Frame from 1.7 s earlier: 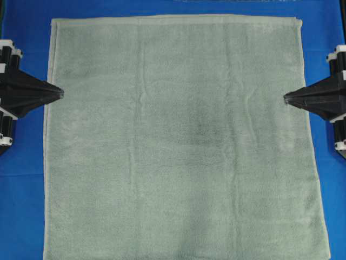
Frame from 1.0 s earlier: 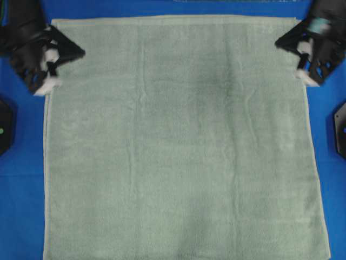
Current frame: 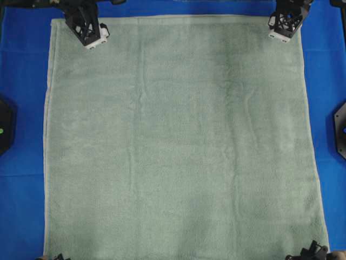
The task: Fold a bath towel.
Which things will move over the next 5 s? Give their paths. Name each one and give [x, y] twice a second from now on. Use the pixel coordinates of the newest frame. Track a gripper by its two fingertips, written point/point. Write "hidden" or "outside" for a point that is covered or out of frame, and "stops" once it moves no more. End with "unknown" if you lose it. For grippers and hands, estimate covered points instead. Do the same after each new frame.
pale green bath towel: [181, 142] [181, 141] [181, 139] [181, 141] [181, 162] [180, 185] [180, 196] stops
robot's left gripper: [98, 11]/[109, 38] [101, 20]/[106, 36] [98, 31]/[99, 35] [88, 19]/[90, 24] [88, 104]/[89, 109] [88, 204]/[89, 209] [98, 252]/[99, 259] [99, 251]/outside [91, 209]/[90, 247] [71, 131]/[78, 164] [58, 124]/[66, 154]
robot's right gripper: [267, 29]/[276, 7] [269, 25]/[274, 15] [269, 29]/[272, 19] [278, 20]/[283, 9] [279, 109]/[282, 98] [294, 212]/[295, 199] [309, 251]/[310, 238] outside/[311, 244] [305, 242]/[311, 205] [296, 152]/[308, 121] [289, 148]/[299, 120]

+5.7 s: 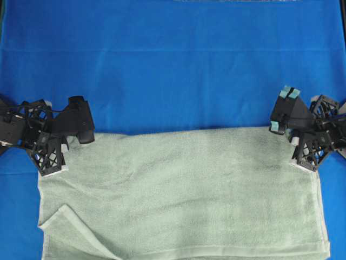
pale green bath towel: [181, 196] [186, 181] [195, 142] [207, 120] [221, 124] [235, 135] [195, 129] [183, 127] stops
robot's left gripper: [62, 138]/[64, 144] [64, 137]/[67, 145] [82, 180]/[83, 190] [145, 251]/outside outside [156, 247]/[156, 258] [68, 179]/[71, 186] [51, 156]/[54, 163] [49, 139]/[62, 169] [51, 134]/[64, 164] [54, 135]/[66, 165]
robot's right gripper: [287, 141]/[291, 129] [295, 122]/[299, 107] [287, 47]/[297, 32] outside outside outside outside outside [236, 1]/outside [269, 42]/[288, 17] [260, 46]/[277, 23]

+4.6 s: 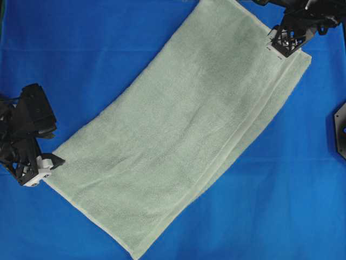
pale green bath towel: [182, 127] [182, 127] [183, 127] [175, 131] [155, 142] [151, 144] stops
robot's left gripper: [52, 134]/[65, 164] [54, 135]/[66, 165] [54, 135]/[66, 165] [54, 135]/[66, 165] [54, 133]/[67, 163] [55, 133]/[67, 164] [55, 133]/[67, 163] [76, 142]/[74, 180] [97, 186]/[75, 219] [108, 195]/[90, 223] [106, 202]/[102, 208]
robot's right gripper: [266, 40]/[285, 15] [260, 47]/[277, 24] [265, 46]/[273, 37] [257, 49]/[265, 39] [201, 123]/[207, 111] [179, 144]/[184, 131] [176, 153]/[180, 140] [173, 153]/[184, 118] [193, 130]/[206, 96] [198, 117]/[211, 83] [212, 112]/[226, 79]

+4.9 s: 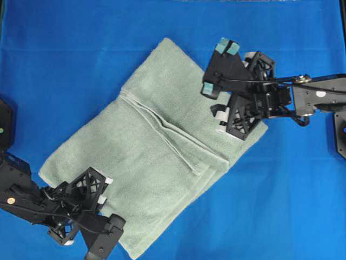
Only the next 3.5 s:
pale green bath towel: [151, 145] [156, 136] [185, 114] [190, 110] [191, 112] stops
robot's left gripper: [105, 203]/[101, 210] [98, 171]/[94, 177] [198, 97]/[192, 101] [222, 84]/[216, 90] [232, 68]/[221, 102] [193, 65]/[189, 106] [99, 74]/[96, 118] [57, 87]/[53, 127]
robot's right gripper: [208, 113]/[221, 79] [231, 111]/[245, 78] [252, 113]/[266, 80] [261, 110]/[275, 78] [262, 110]/[276, 77] [263, 107]/[276, 73] [278, 93]/[290, 56] [290, 107]/[298, 70]

